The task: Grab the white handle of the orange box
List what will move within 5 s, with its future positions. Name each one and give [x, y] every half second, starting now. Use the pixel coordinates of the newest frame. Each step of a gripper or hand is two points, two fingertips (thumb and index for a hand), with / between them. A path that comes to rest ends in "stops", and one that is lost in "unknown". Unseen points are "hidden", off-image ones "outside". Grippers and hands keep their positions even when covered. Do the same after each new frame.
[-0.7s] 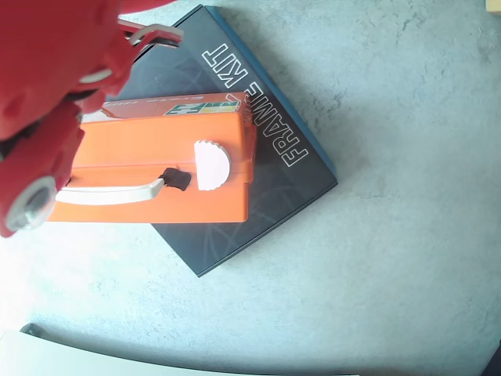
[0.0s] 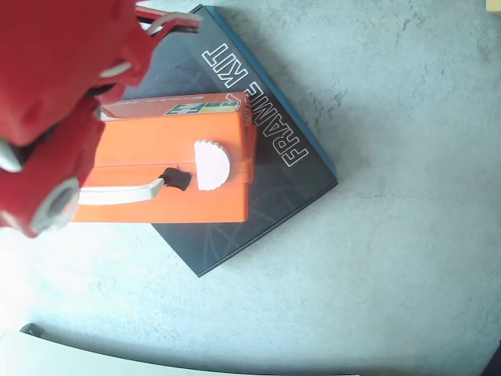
orange first aid box with white handle: [139, 161] [139, 161] [139, 161] [139, 161] [139, 161] [139, 161] [139, 162] [139, 169] [146, 196] [161, 205] [161, 205]
red robot gripper: outside outside [91, 193]/[91, 152] [114, 193]/[112, 153] [104, 204]/[102, 161] [102, 216]/[100, 172] [132, 236]/[125, 191] [142, 256]/[137, 212] [147, 259]/[145, 231] outside outside

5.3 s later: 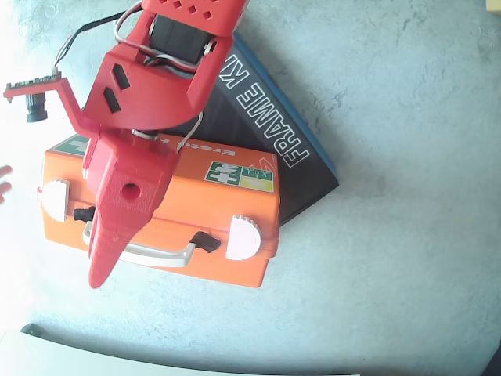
orange first aid box with white handle: [161, 205] [161, 205] [161, 205] [161, 205] [161, 206] [162, 211] [169, 220] [183, 269] [193, 180] [192, 279] [212, 316]
red robot gripper: [95, 287]/[92, 260] [95, 276]/[91, 248] [161, 272]/[155, 242] [166, 268]/[164, 235] [168, 286]/[166, 251] [159, 306]/[159, 267] [167, 297]/[166, 270] outside [134, 306]/[135, 271] outside outside
human hand: [9, 169]/[9, 186] [24, 117]/[22, 157] [17, 71]/[25, 74] [22, 88]/[28, 99] [38, 136]/[39, 180] [37, 144]/[43, 185] [5, 113]/[9, 128] [15, 39]/[23, 45] [17, 21]/[26, 26] outside outside

